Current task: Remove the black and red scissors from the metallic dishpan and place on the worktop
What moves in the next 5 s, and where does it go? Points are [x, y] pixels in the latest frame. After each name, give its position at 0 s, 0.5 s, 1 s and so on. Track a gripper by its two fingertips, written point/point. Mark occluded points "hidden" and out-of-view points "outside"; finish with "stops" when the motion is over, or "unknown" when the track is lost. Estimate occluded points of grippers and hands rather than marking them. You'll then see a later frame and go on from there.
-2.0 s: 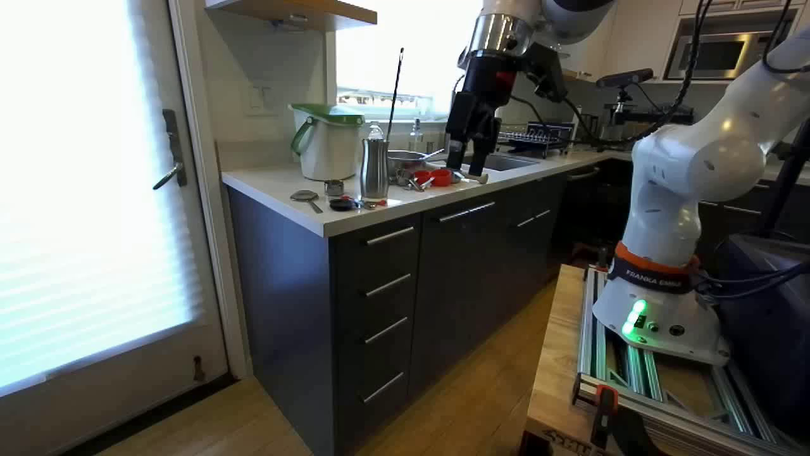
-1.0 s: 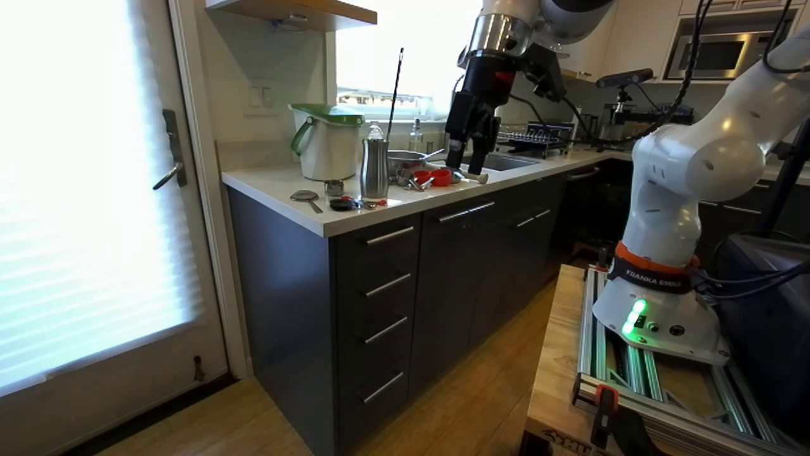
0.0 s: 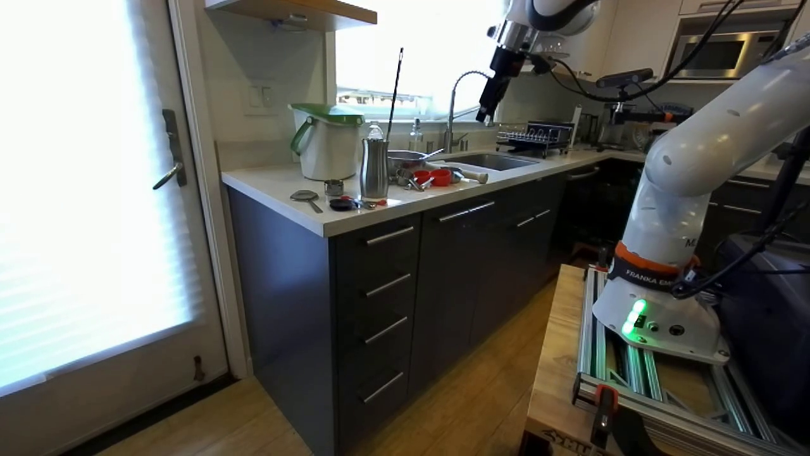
gripper: [488, 116]/[480, 122] [483, 111]/[475, 118] [481, 107]/[470, 111] [470, 114]/[453, 110] [459, 136]/[441, 123] [454, 153]/[438, 134] [452, 153]/[437, 134] [449, 160]/[435, 141] [448, 161]/[438, 139] [439, 155]/[433, 136] [433, 155]/[429, 144]

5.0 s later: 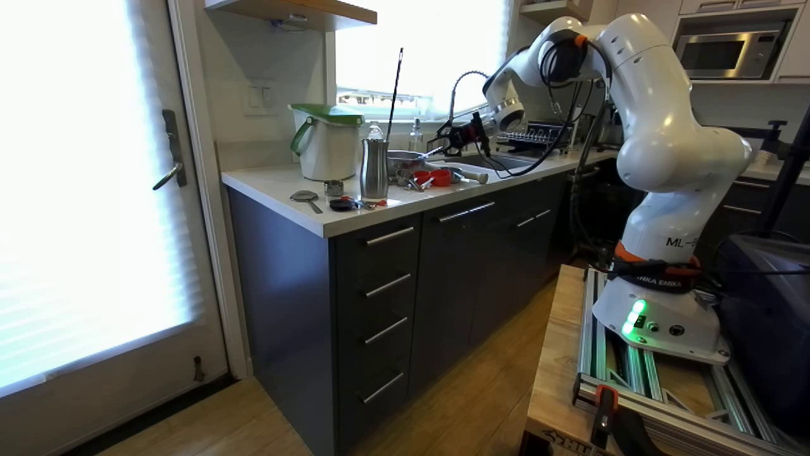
black spoon with metal handle: [421, 158] [420, 157] [420, 153] [430, 136] [439, 128] [438, 137] [437, 147] [437, 155] [437, 160] stops
gripper: [433, 155]/[429, 144] [430, 152]/[430, 151] [432, 150]/[431, 148] [448, 134]/[448, 132] [454, 128]/[454, 127] [451, 137]/[451, 136] [449, 146]/[448, 145] [446, 155]/[445, 154] [449, 164]/[443, 151] [451, 171]/[443, 152] [453, 171]/[443, 154]

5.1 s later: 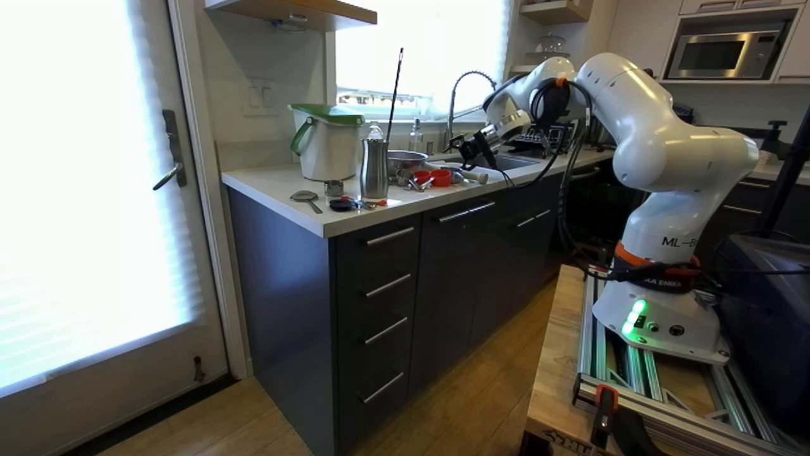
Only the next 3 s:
gripper: [454, 171]/[444, 154] [470, 164]/[454, 152] [492, 137]/[473, 129] [496, 119]/[476, 114] [489, 116]/[470, 114] stops

